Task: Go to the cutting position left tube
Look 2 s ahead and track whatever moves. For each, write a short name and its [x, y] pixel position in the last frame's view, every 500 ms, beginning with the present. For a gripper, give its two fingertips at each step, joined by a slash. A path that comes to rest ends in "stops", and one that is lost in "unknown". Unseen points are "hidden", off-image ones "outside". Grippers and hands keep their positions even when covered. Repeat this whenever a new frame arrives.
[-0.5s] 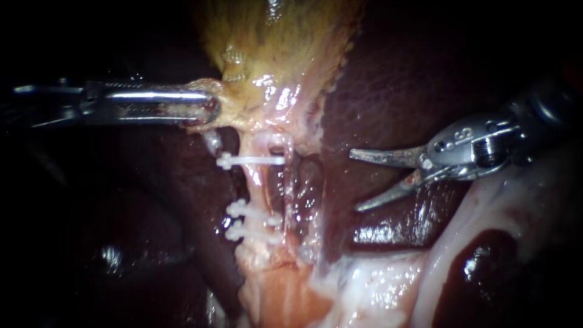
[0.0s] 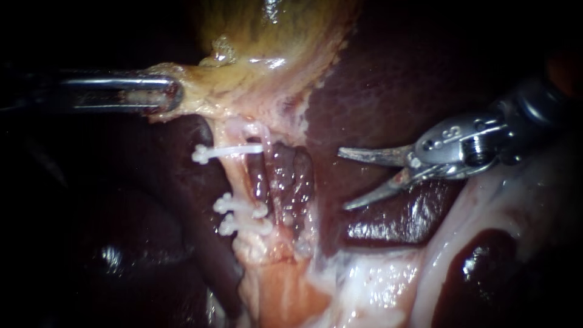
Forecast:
right gripper: [338, 152]/[344, 208] [269, 168]/[269, 221] [248, 166]/[231, 212] [189, 168]/[184, 211] [171, 181]/[171, 227]

